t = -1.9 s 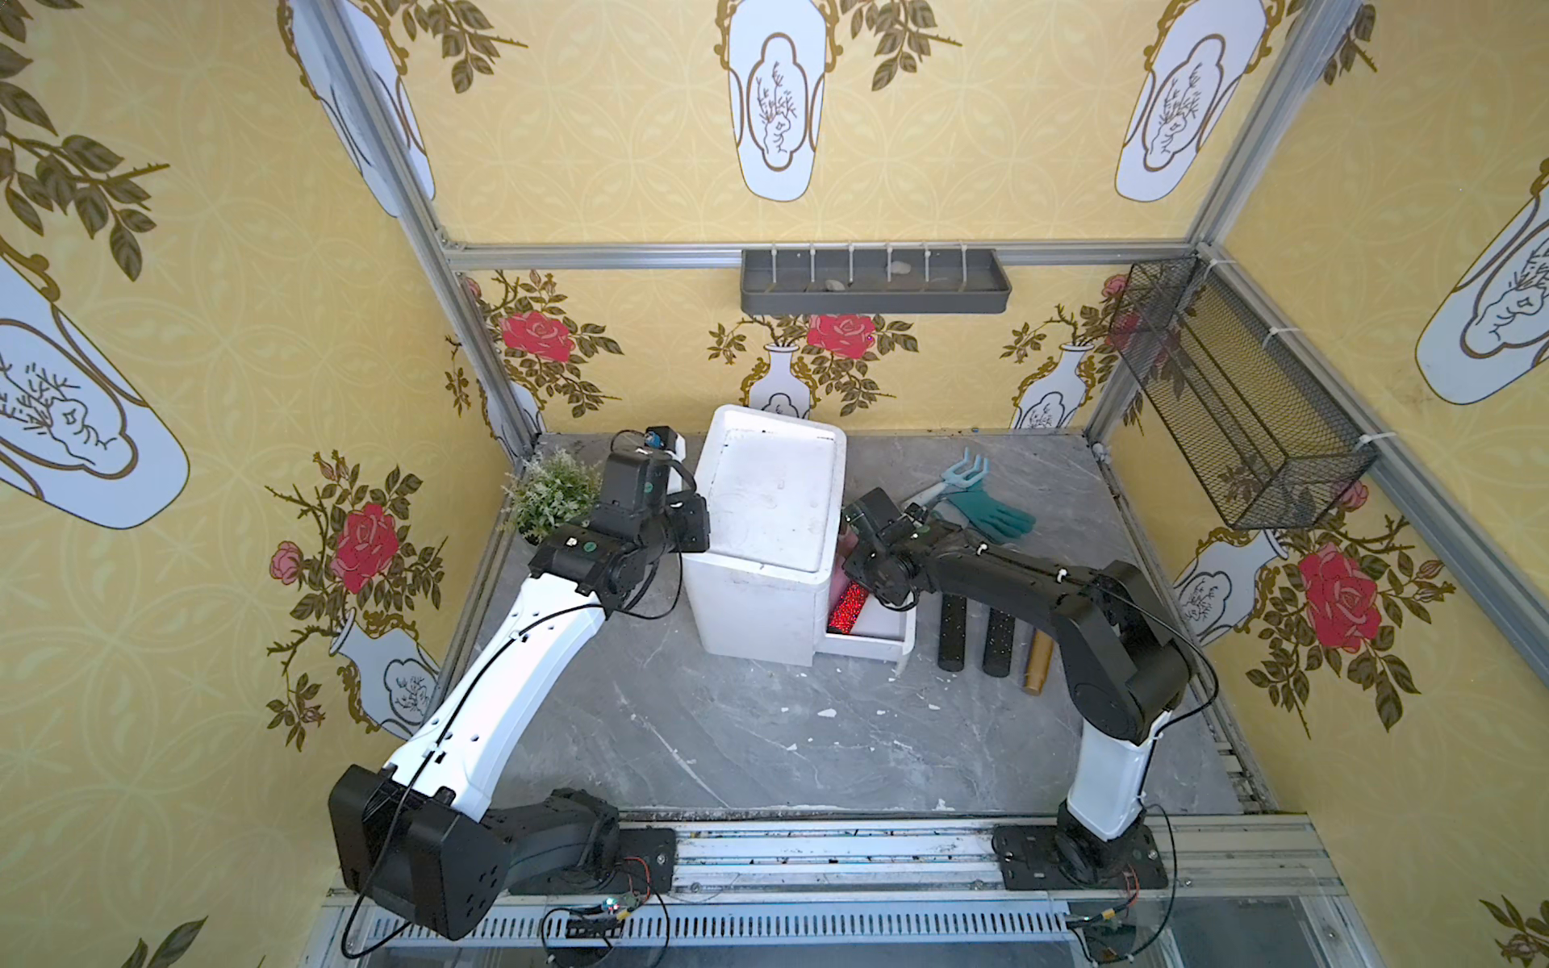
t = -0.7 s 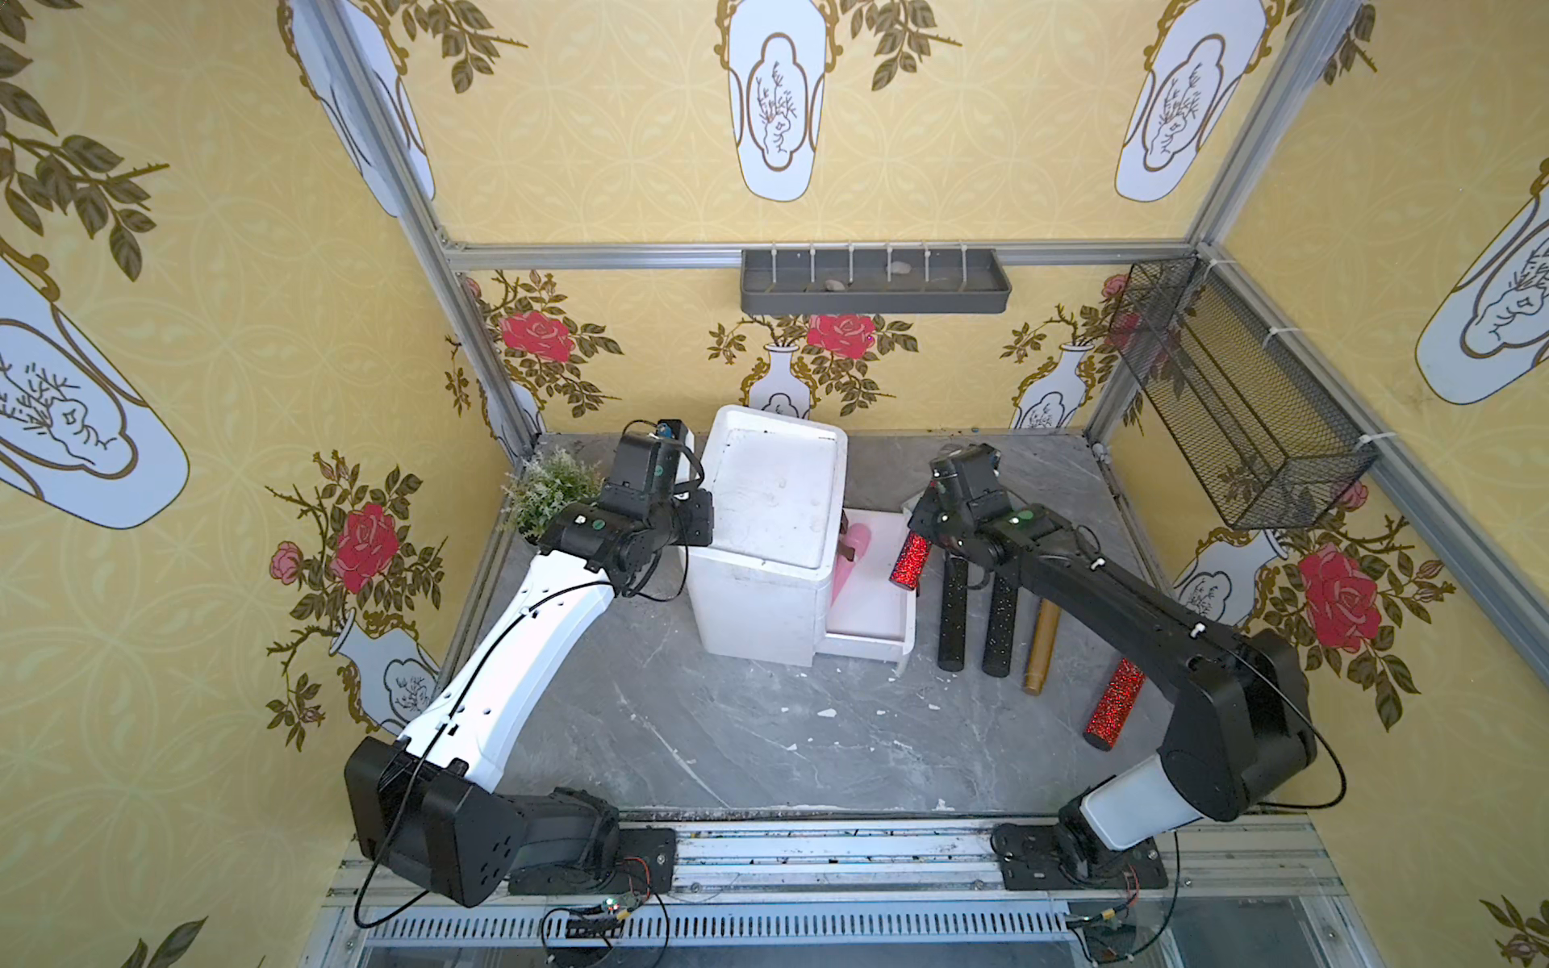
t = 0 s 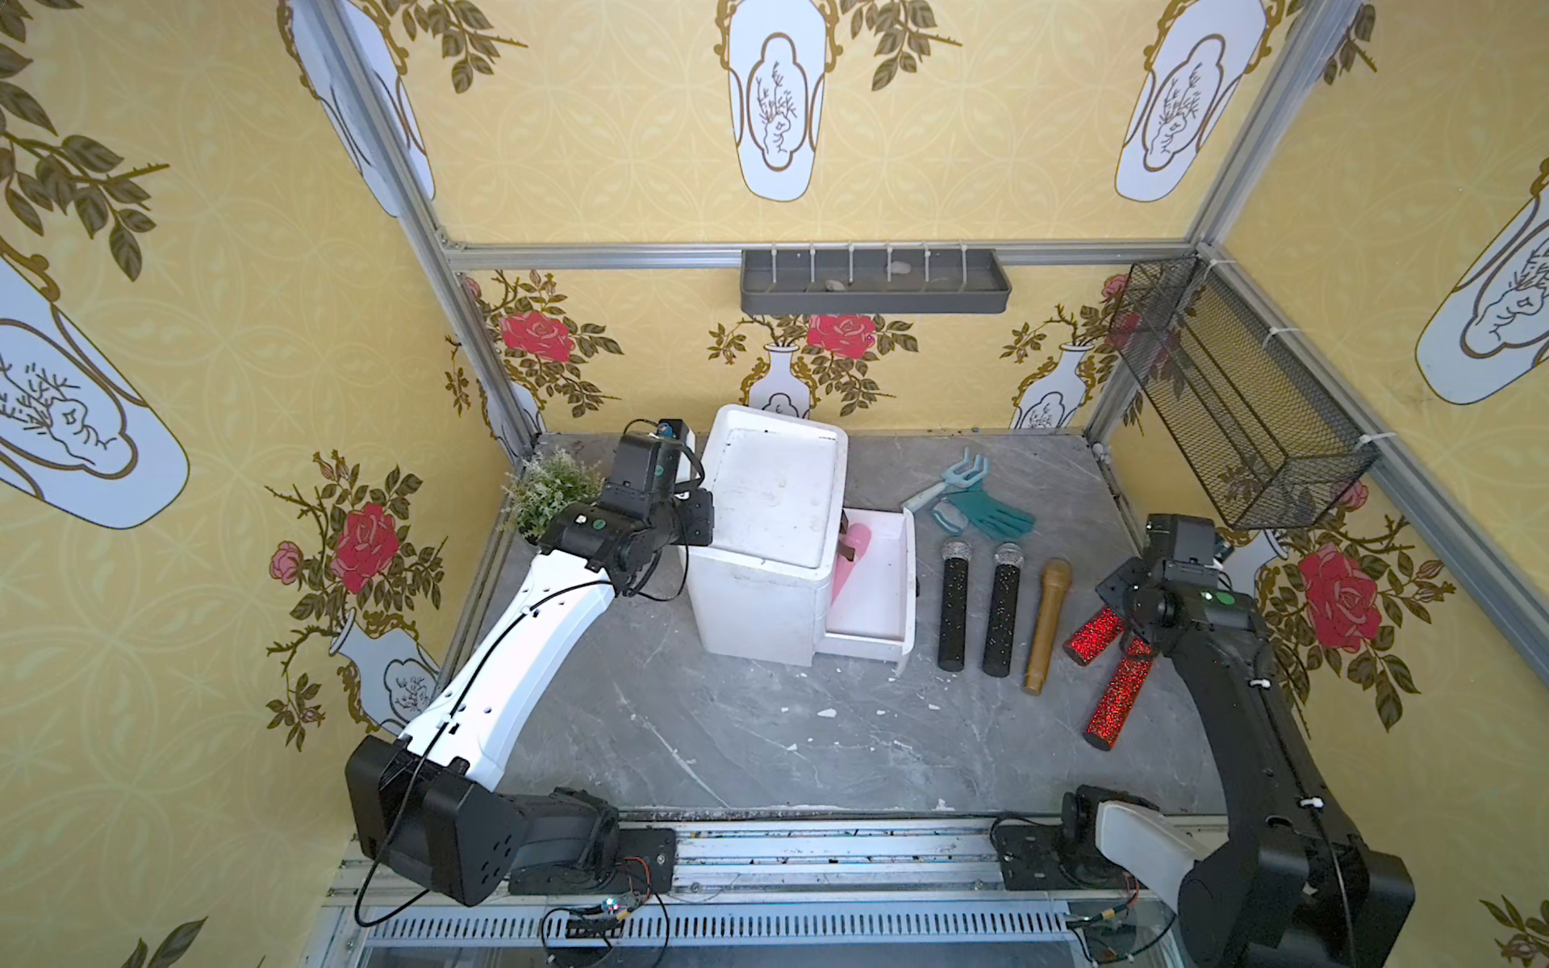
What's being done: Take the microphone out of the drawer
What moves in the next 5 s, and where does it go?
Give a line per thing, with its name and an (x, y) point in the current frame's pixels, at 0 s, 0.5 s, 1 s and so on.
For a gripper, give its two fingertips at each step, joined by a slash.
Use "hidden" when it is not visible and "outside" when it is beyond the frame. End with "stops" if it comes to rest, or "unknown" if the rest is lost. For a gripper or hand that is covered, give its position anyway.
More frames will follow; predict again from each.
red glitter microphone: (1116, 615) (1111, 636) (1095, 640) stops
robot's right gripper: (1122, 592)/(1141, 610) (1113, 615)/(1131, 632) (1091, 622)/(1108, 638) (1083, 632)/(1101, 649) (1073, 614)/(1102, 639) (1053, 544)/(1085, 568) (920, 526)/(948, 546) (873, 528)/(895, 551) (855, 535)/(875, 560) (841, 542)/(861, 565) (841, 552)/(860, 571)

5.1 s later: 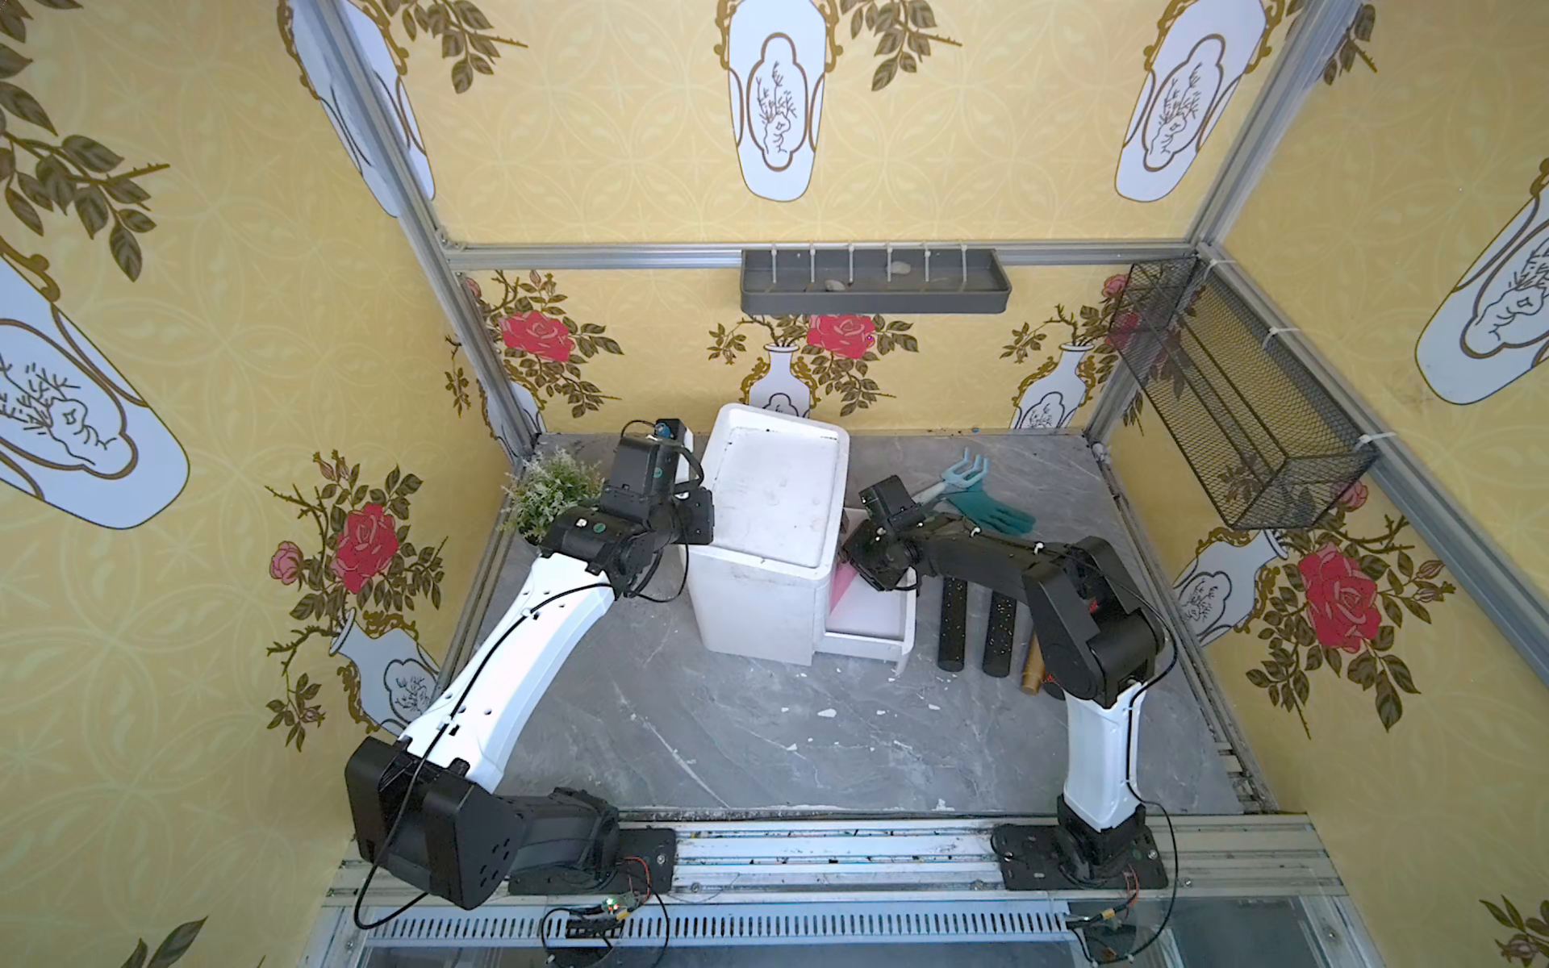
pink microphone: (842, 576) (845, 578) (846, 577) (849, 575) (856, 572) (889, 568) (957, 566) (1026, 565) (1028, 584) (997, 599) (985, 605)
robot's right gripper: (841, 553)/(861, 571) (844, 557)/(866, 573) (844, 553)/(861, 565) (853, 545)/(871, 558) (865, 532)/(884, 544) (885, 509)/(907, 519) (939, 470)/(961, 482) (1047, 487)/(1071, 501) (1042, 553)/(1065, 567) (985, 548)/(1006, 556) (975, 560)/(997, 566)

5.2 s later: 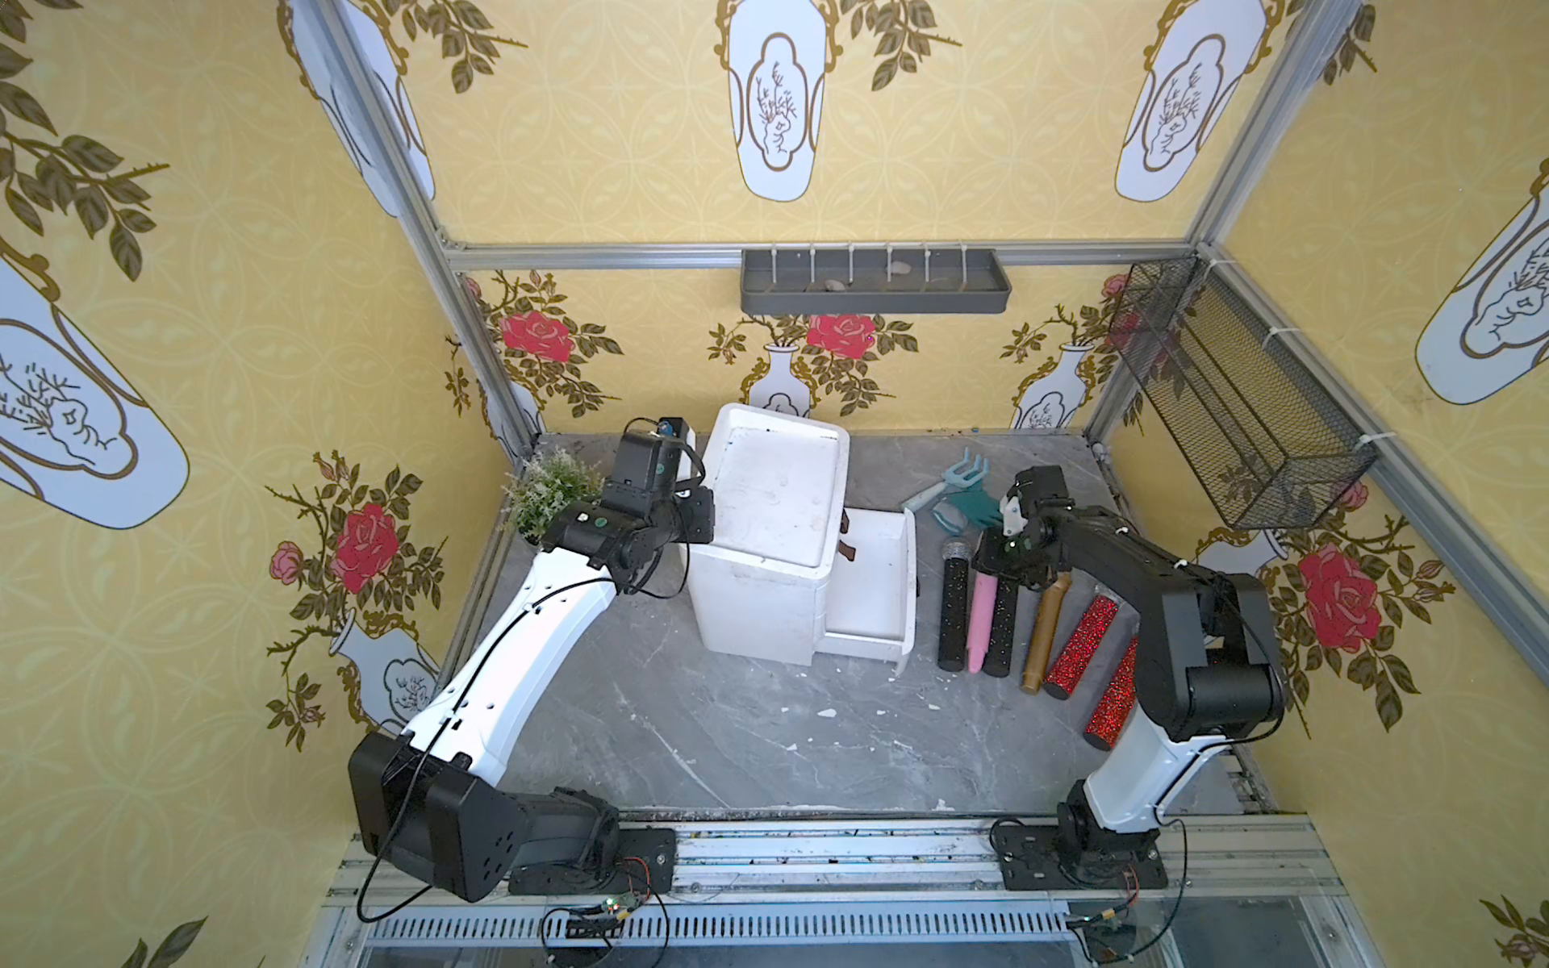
white plastic drawer: (859, 586) (859, 586) (859, 586) (859, 586) (859, 586) (859, 586) (848, 586) (816, 583) (787, 580) stops
robot's left gripper: (693, 505)/(707, 506) (693, 505)/(707, 506) (692, 505)/(706, 506) (692, 506)/(706, 507) (692, 506)/(706, 507) (692, 506)/(706, 507) (692, 506)/(706, 507) (692, 506)/(706, 507) (693, 506)/(707, 507) (692, 506)/(706, 507) (642, 469)/(715, 471)
robot's right gripper: (975, 564)/(996, 570) (975, 567)/(996, 574) (974, 574)/(995, 581) (972, 560)/(1002, 570) (972, 542)/(982, 546) (934, 575)/(935, 575) (909, 582)/(909, 582) (874, 577)/(874, 577) (840, 572)/(840, 572) (845, 554)/(857, 559) (965, 528)/(1004, 541)

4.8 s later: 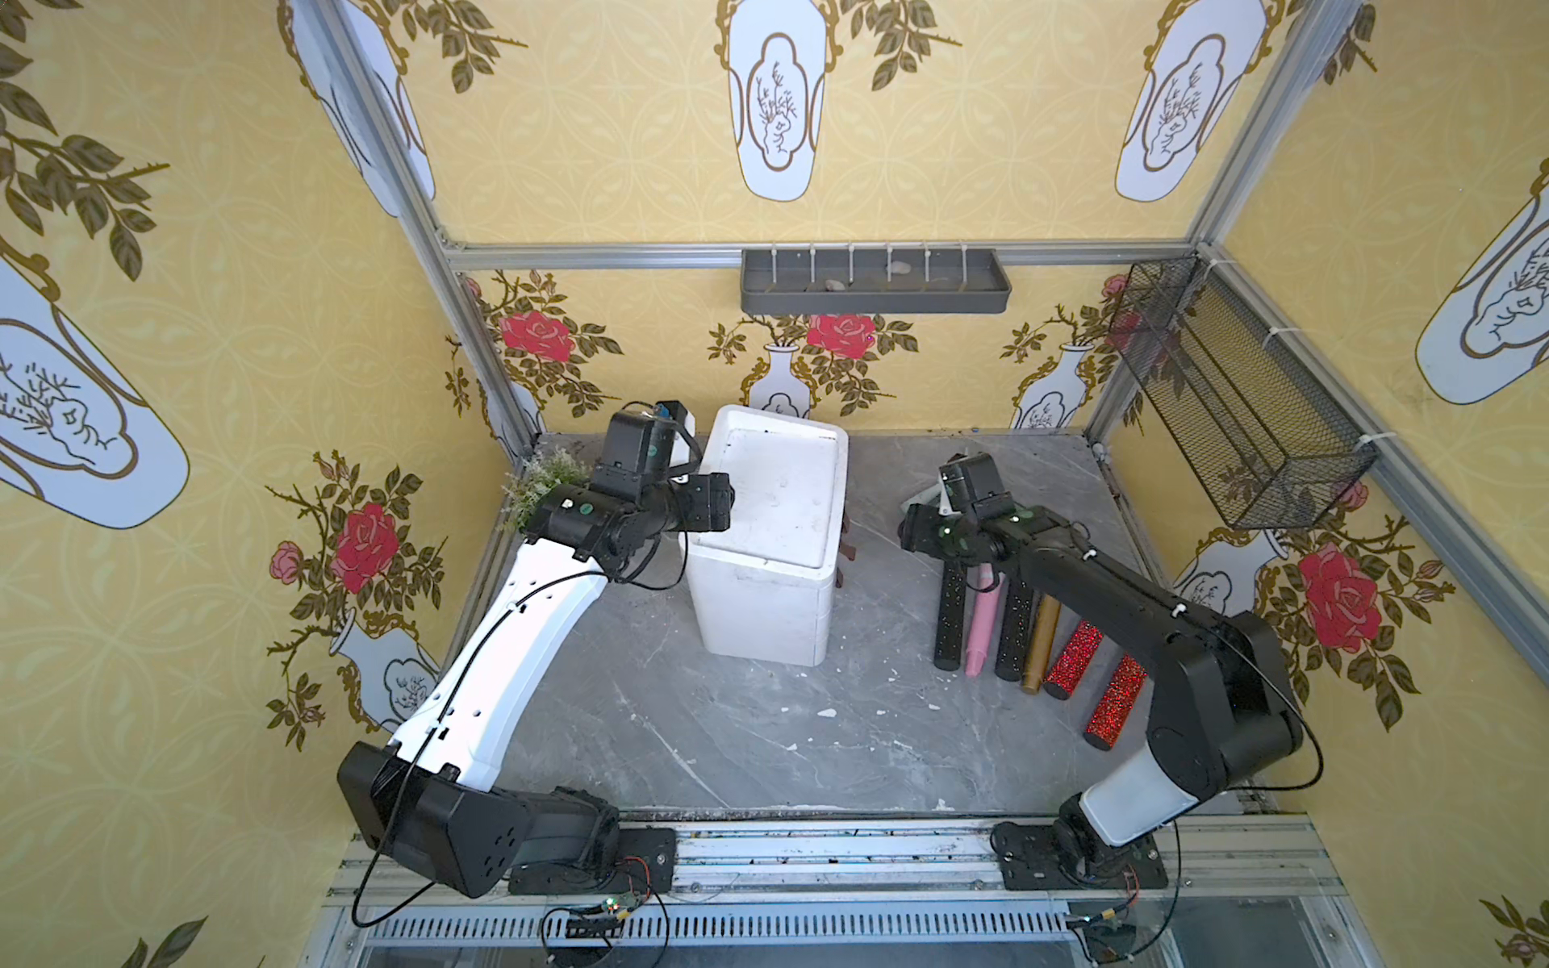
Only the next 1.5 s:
robot's left gripper: (673, 491)/(730, 492) (514, 517)/(591, 495) (554, 607)/(618, 594) (569, 596)/(633, 593)
robot's right gripper: (903, 529)/(940, 539) (1044, 580)/(1089, 594) (1038, 606)/(1101, 622) (1047, 583)/(1107, 602)

